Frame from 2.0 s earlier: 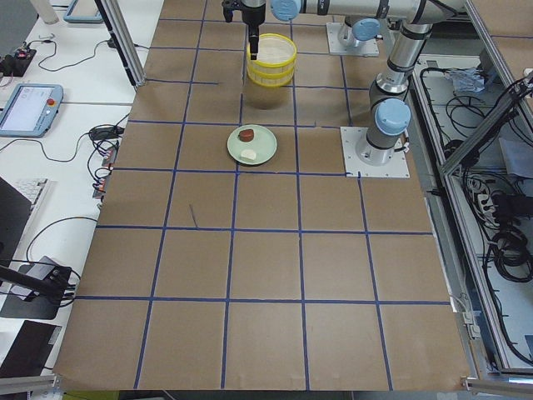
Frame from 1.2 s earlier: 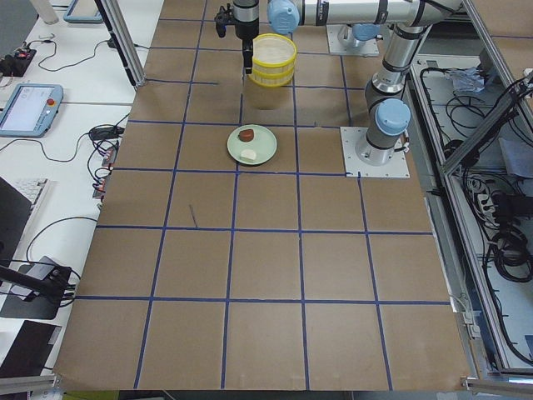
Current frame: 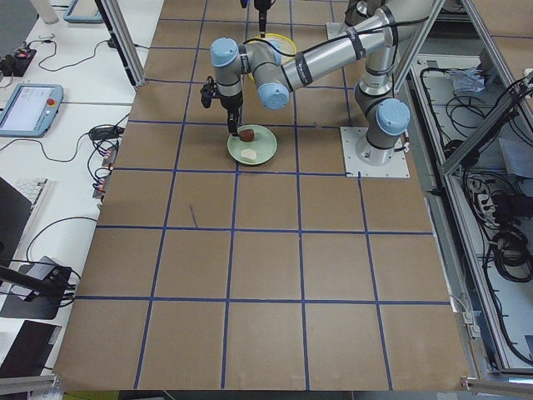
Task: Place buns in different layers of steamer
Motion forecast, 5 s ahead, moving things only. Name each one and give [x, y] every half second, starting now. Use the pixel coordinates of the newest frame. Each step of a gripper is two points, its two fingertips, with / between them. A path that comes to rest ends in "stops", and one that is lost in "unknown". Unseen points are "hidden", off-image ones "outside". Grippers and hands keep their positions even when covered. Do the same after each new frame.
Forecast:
white bun: [248, 154] [248, 154] [248, 154] [248, 154] [248, 154] [248, 154] [248, 154] [247, 152] [245, 144] [244, 112] [247, 82]
yellow steamer layer: [272, 53] [272, 53] [272, 53] [270, 54] [269, 51] [268, 36] [268, 22] [268, 11] [269, 6] [271, 3] [272, 2]
robot's left gripper: [236, 135]/[237, 118] [241, 142]/[242, 124] [246, 145]/[247, 128] [247, 149]/[252, 132] [246, 155]/[254, 139] [247, 158]/[254, 143] [249, 158]/[255, 145] [248, 159]/[253, 148] [247, 152]/[248, 148] [241, 112]/[242, 108] [251, 71]/[251, 67]
robot's right gripper: [264, 38]/[265, 28] [269, 41]/[269, 32] [270, 41]/[270, 37] [270, 41]/[270, 38] [270, 40]/[270, 39] [268, 30]/[268, 29] [265, 6]/[265, 5] outside outside stops

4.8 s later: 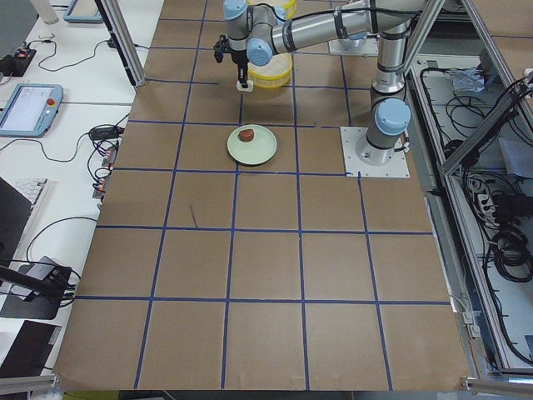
white bun: [244, 86] [250, 77] [257, 68] hidden hidden hidden hidden hidden hidden hidden hidden
brown bun: [246, 135] [246, 135] [246, 135] [246, 135] [246, 135] [246, 135] [246, 135] [246, 135] [244, 129] [240, 120] [236, 112]
yellow steamer layer: [272, 2] hidden hidden hidden hidden [264, 43] [265, 46] [267, 49] stops
robot's left gripper: [246, 88]/[246, 84] [256, 61]/[256, 58] [262, 62]/[262, 53] [254, 66]/[253, 51] [243, 97]/[245, 82] [241, 126]/[243, 111] [244, 139]/[245, 125] [251, 143]/[251, 131] [249, 138]/[249, 134] [243, 124]/[243, 120] [241, 117]/[241, 113]
robot's right gripper: outside outside outside outside [267, 13]/[267, 12] [268, 28]/[268, 27] [271, 35]/[272, 34] [272, 36]/[272, 35] stops

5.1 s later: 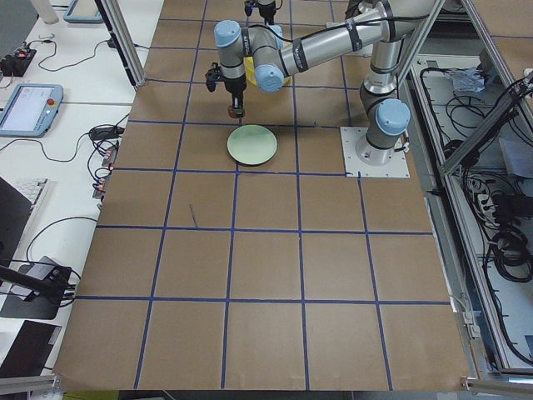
brown bun: [236, 111] [235, 107] [237, 96] [246, 67] [253, 53] [258, 53] [262, 54] stops
robot's left gripper: [241, 117]/[241, 113] [241, 116]/[241, 113] [241, 103]/[241, 100] [251, 68]/[251, 64] [259, 53]/[258, 50] [264, 53]/[263, 50] [267, 58]/[266, 54] [266, 57]/[264, 49] [256, 49]/[253, 36] [252, 55]/[252, 40] [251, 63]/[252, 47]
robot's right gripper: [272, 40]/[272, 39] [271, 40]/[271, 39] [267, 40]/[269, 32] [265, 17]/[267, 5] outside outside outside outside stops

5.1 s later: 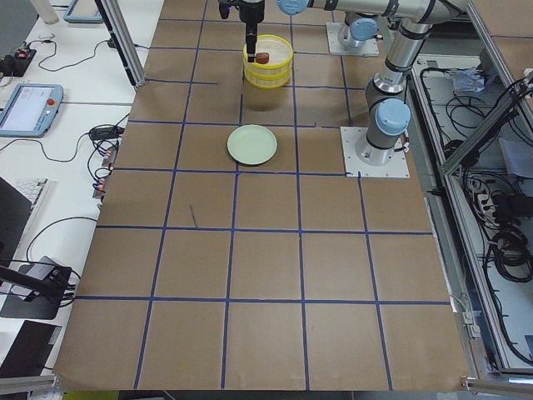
robot's left gripper: [251, 63]/[252, 48] [255, 65]/[254, 50] [263, 63]/[261, 48] [259, 56]/[256, 40] [254, 51]/[254, 35] [250, 63]/[250, 48] [253, 66]/[253, 51] [253, 64]/[252, 47] stops

